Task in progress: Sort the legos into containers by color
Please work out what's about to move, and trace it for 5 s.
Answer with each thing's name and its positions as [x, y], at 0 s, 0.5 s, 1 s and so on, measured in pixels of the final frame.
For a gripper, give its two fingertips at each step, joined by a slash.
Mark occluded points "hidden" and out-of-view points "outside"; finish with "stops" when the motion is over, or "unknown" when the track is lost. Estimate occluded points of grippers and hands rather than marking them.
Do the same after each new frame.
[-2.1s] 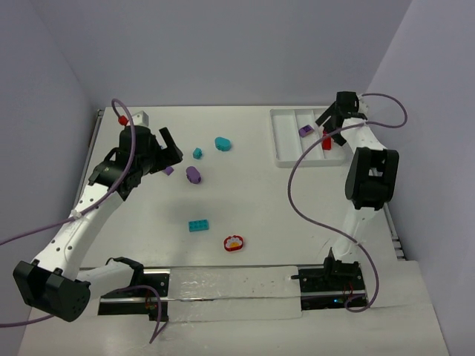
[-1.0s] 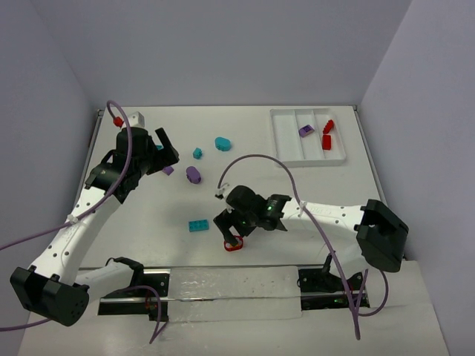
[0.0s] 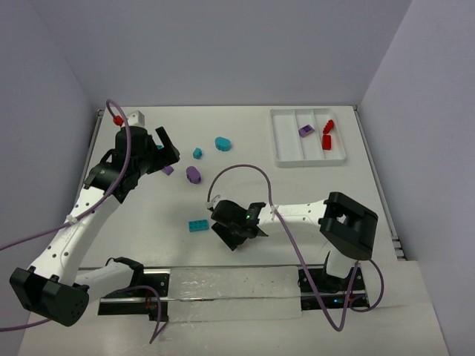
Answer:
red oval lego with flower print: hidden hidden [263, 182] [291, 163] [321, 146] [332, 146] [330, 151] hidden [330, 152] stops
robot's left gripper: [154, 161]/[178, 152] [153, 163]/[177, 152] [153, 164]/[176, 151] [154, 167]/[177, 154] [155, 167]/[178, 155] [157, 166]/[181, 154] [156, 163]/[180, 152] [154, 167]/[177, 155] [148, 171]/[171, 158] [130, 178]/[151, 160] [129, 179]/[150, 162]
robot's right gripper: [230, 243]/[241, 233] [232, 222]/[244, 217] [253, 177]/[267, 178] [299, 143]/[312, 150] [327, 131]/[338, 140] [332, 136]/[343, 146] [328, 133]/[343, 147] [270, 126]/[290, 133] [234, 153]/[255, 153] [203, 170]/[224, 163] [185, 180]/[205, 171]

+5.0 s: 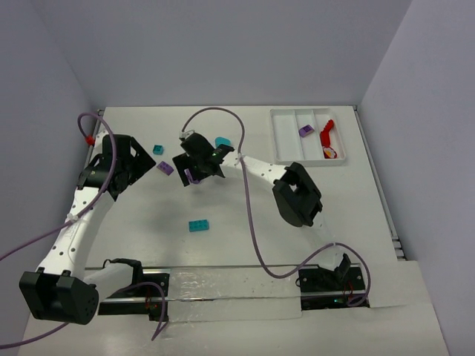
purple oval lego: [193, 175] [192, 175] [190, 176] [217, 162] [298, 134] [312, 138] [308, 143] [308, 143] hidden hidden hidden
flat purple rectangular lego: [165, 168] [165, 168] [165, 168] [165, 168] [165, 168] [165, 168] [165, 168] [165, 168] [165, 168] [167, 168] [183, 171]
robot's left gripper: [129, 180]/[150, 162] [129, 180]/[151, 163] [127, 180]/[149, 164] [126, 179]/[148, 162] [127, 178]/[149, 162] [130, 179]/[152, 163] [133, 177]/[154, 162] [144, 182]/[161, 167] [156, 170]/[171, 155] [158, 177]/[170, 164] [176, 169]/[182, 165]
robot's right gripper: [185, 181]/[205, 172] [181, 180]/[199, 171] [184, 177]/[193, 173] [211, 153]/[222, 151] [297, 127]/[307, 131] [310, 133]/[318, 138] [304, 119]/[320, 128] [278, 129]/[297, 135] [286, 135]/[305, 142] [284, 144]/[303, 150] [284, 145]/[303, 151]

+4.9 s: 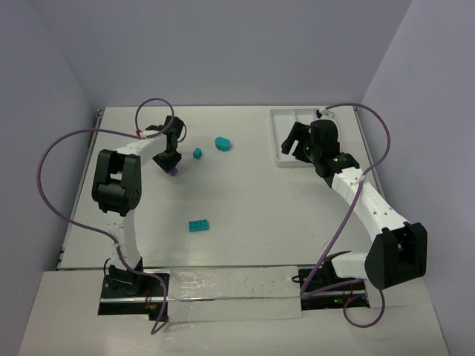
flat purple rectangular lego: [171, 168] [232, 181] [242, 190] [242, 191] hidden hidden hidden hidden [308, 151] [308, 153] hidden
robot's left gripper: [167, 171]/[173, 166] [233, 180]/[242, 179] [233, 191]/[253, 191] [195, 165]/[218, 157] [157, 172]/[179, 159] [158, 174]/[180, 161] stops
robot's right gripper: [283, 145]/[302, 151] [296, 149]/[316, 157] [303, 154]/[323, 163] [267, 176]/[287, 179] [233, 197]/[253, 194] [234, 194]/[244, 192] [258, 161]/[266, 161] [303, 145]/[310, 149] [304, 145]/[314, 152] [304, 140]/[318, 149] [237, 162]/[255, 161]

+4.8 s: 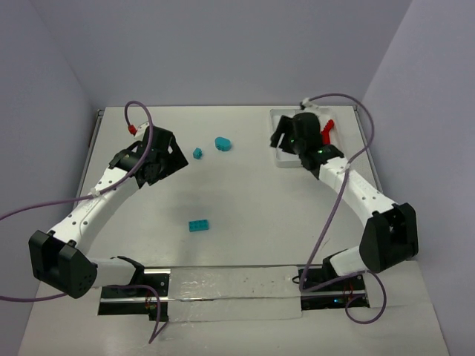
robot's left gripper: [161, 175]/[183, 163] [162, 176]/[183, 163] [160, 175]/[182, 163] [160, 175]/[182, 162] [160, 175]/[182, 162] [160, 173]/[182, 160] [160, 173]/[182, 161] [160, 173]/[182, 161] [165, 170]/[187, 158] [196, 145]/[215, 133] [208, 150]/[223, 137]
robot's right gripper: [272, 138]/[288, 143] [219, 165]/[239, 159] [222, 157]/[240, 148] [215, 156]/[232, 148] [218, 144]/[236, 138] [217, 142]/[234, 139] [215, 143]/[229, 140] [210, 147]/[223, 144] [216, 152]/[231, 149] [261, 144]/[280, 144] [281, 157]/[302, 158]

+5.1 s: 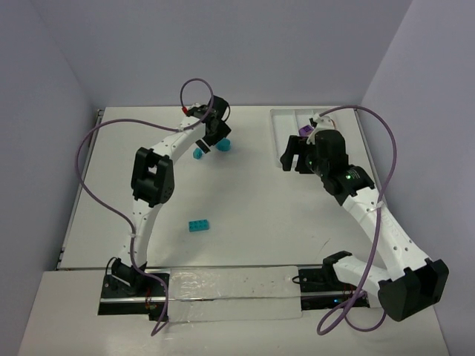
teal oval lego: [223, 144] [231, 145] [239, 146] [262, 147] [282, 148] [292, 148] stops
robot's left gripper: [209, 150]/[224, 137] [216, 148]/[228, 136] [231, 145]/[239, 139] [263, 134]/[271, 129] [283, 131]/[290, 125] [278, 137]/[291, 127] [221, 126]/[241, 116] [186, 156]/[208, 153] [186, 156]/[204, 154] [200, 154]/[200, 154] [195, 143]/[216, 139]
robot's right gripper: [282, 158]/[303, 159] [281, 166]/[302, 167] [282, 167]/[304, 168] [293, 165]/[314, 168] [293, 167]/[314, 171] [294, 168]/[315, 172] [294, 168]/[315, 172] [292, 169]/[313, 173] stops

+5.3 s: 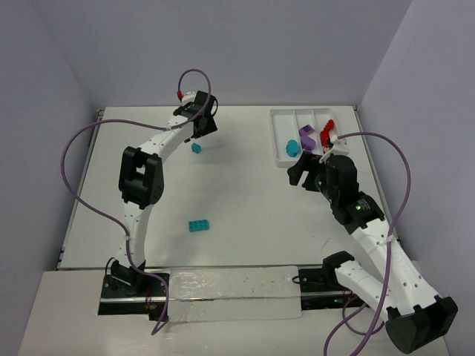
small teal lego: [196, 148] [196, 148] [197, 148] [223, 140] [261, 129] [275, 129] [281, 137] [286, 139] stops
robot's left gripper: [190, 139]/[208, 132] [188, 149]/[203, 140] [192, 152]/[203, 145] [203, 148]/[208, 145] [260, 126]/[265, 124] [274, 135]/[278, 133] [279, 136]/[289, 127] [273, 131]/[287, 122] [178, 134]/[195, 121] [146, 161]/[165, 147] [144, 163]/[162, 149]
robot's right gripper: [289, 169]/[310, 173] [288, 169]/[309, 172] [288, 169]/[308, 172] [288, 169]/[308, 172] [290, 167]/[311, 171] [291, 168]/[312, 172] [292, 171]/[313, 174] [293, 173]/[313, 177] [232, 218]/[248, 205] [201, 228]/[208, 209] [202, 228]/[205, 217]

